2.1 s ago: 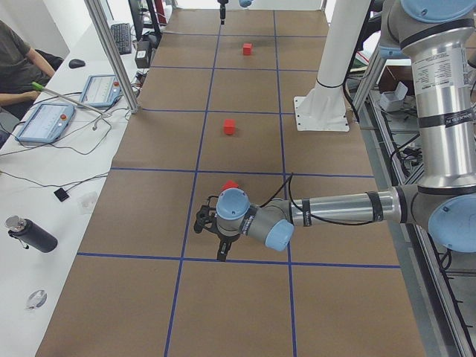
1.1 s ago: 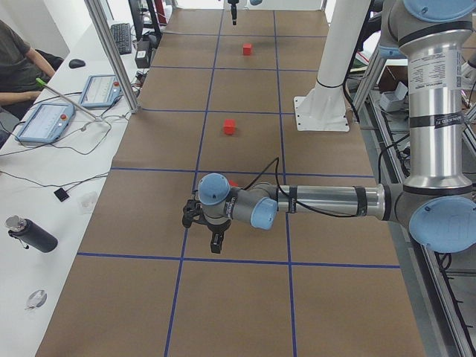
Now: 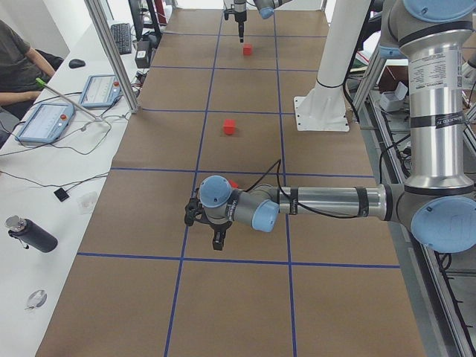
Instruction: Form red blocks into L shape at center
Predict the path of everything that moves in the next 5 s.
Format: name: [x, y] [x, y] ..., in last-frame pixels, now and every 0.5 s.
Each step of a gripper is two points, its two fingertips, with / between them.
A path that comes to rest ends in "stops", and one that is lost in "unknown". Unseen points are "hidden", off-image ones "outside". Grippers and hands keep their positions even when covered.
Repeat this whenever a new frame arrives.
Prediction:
red block: [247, 49] [247, 49] [247, 49] [247, 49] [246, 49] [246, 54] [245, 69] [243, 84] [245, 95] [247, 105] [247, 108]
robot's left gripper: [221, 244]/[226, 220] [221, 243]/[226, 219] [221, 241]/[226, 218] [221, 241]/[226, 217] [222, 241]/[227, 217] [221, 237]/[227, 213] [221, 232]/[227, 209] [221, 228]/[227, 205] stops
robot's right gripper: [242, 43]/[242, 37] [243, 47]/[243, 40] [244, 49]/[244, 42] [245, 51]/[245, 44] [245, 51]/[245, 47] [241, 52]/[242, 49] [237, 66]/[238, 63] [240, 85]/[241, 81] [243, 100]/[245, 95] [244, 107]/[245, 102] [245, 110]/[246, 104]

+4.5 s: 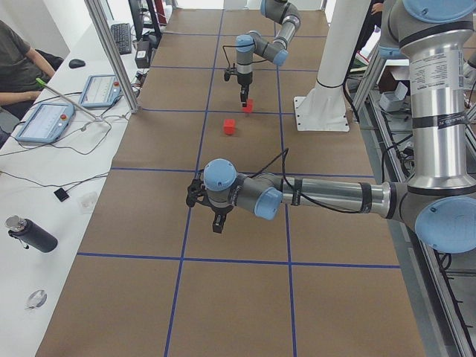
red block: [229, 126] [229, 126] [229, 126] [229, 126] [229, 126] [229, 126] [229, 126] [229, 126] [228, 123] [224, 111] [228, 107]
robot's left gripper: [220, 227]/[227, 203] [220, 226]/[227, 203] [218, 217]/[224, 194] [221, 168]/[222, 147] [235, 139]/[236, 123] [235, 131]/[236, 117] [233, 131]/[234, 118] [230, 132]/[232, 120] [226, 128]/[228, 120] [221, 114]/[222, 107] [226, 109]/[226, 102]
robot's right gripper: [244, 108]/[245, 102] [245, 111]/[246, 104] [244, 109]/[246, 100] [233, 81]/[236, 74] [229, 63]/[231, 56] stops

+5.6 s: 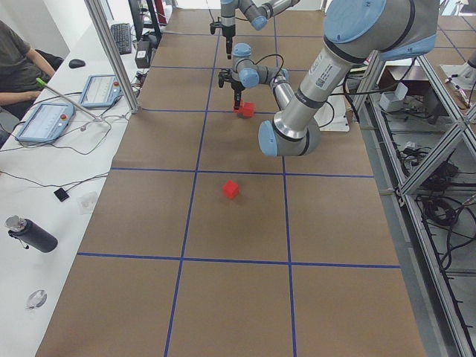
robot's left gripper: [236, 109]/[236, 102] [239, 110]/[240, 103] [240, 111]/[240, 104] [240, 111]/[240, 104] [239, 112]/[240, 102] [236, 113]/[237, 101] [237, 144]/[240, 131] [223, 168]/[233, 156] [222, 181]/[234, 167] [222, 190]/[234, 176] [222, 192]/[234, 178]

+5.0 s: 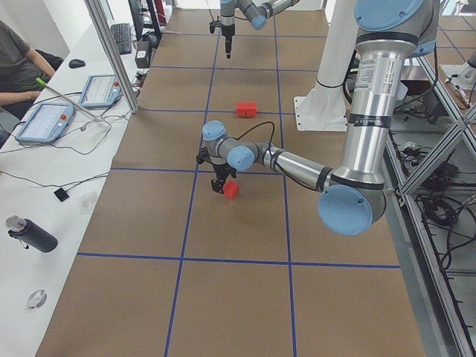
red block: [231, 189] [230, 187] [229, 184] [228, 182] [227, 168] [226, 153] [231, 134] [236, 117] [237, 115] stops
robot's left gripper: [222, 192]/[234, 178] [221, 194]/[233, 179] [222, 193]/[231, 182] [222, 184]/[228, 176] [223, 168]/[224, 158] [225, 156]/[221, 148] [239, 133]/[230, 129] [242, 117]/[232, 117] [243, 113]/[233, 113] stops

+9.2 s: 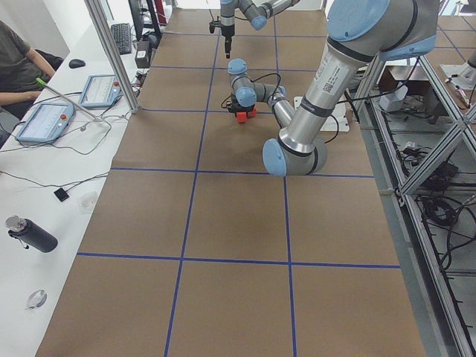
robot's left gripper: [246, 116]/[237, 116] [246, 116]/[237, 116] [246, 116]/[237, 116] [245, 116]/[236, 117] [247, 115]/[233, 115] [249, 113]/[233, 113] [253, 116]/[236, 116] [257, 132]/[240, 127] [250, 162]/[237, 150] [236, 198]/[231, 178] [220, 244]/[222, 219]
robot's right gripper: [228, 59]/[229, 52] [228, 59]/[229, 52] [228, 59]/[229, 52] [228, 59]/[229, 52] [228, 59]/[229, 51] [228, 59]/[229, 52] [228, 59]/[229, 52] [227, 57]/[228, 50] [221, 44]/[224, 37] [219, 28]/[221, 21] [220, 17]/[221, 12]

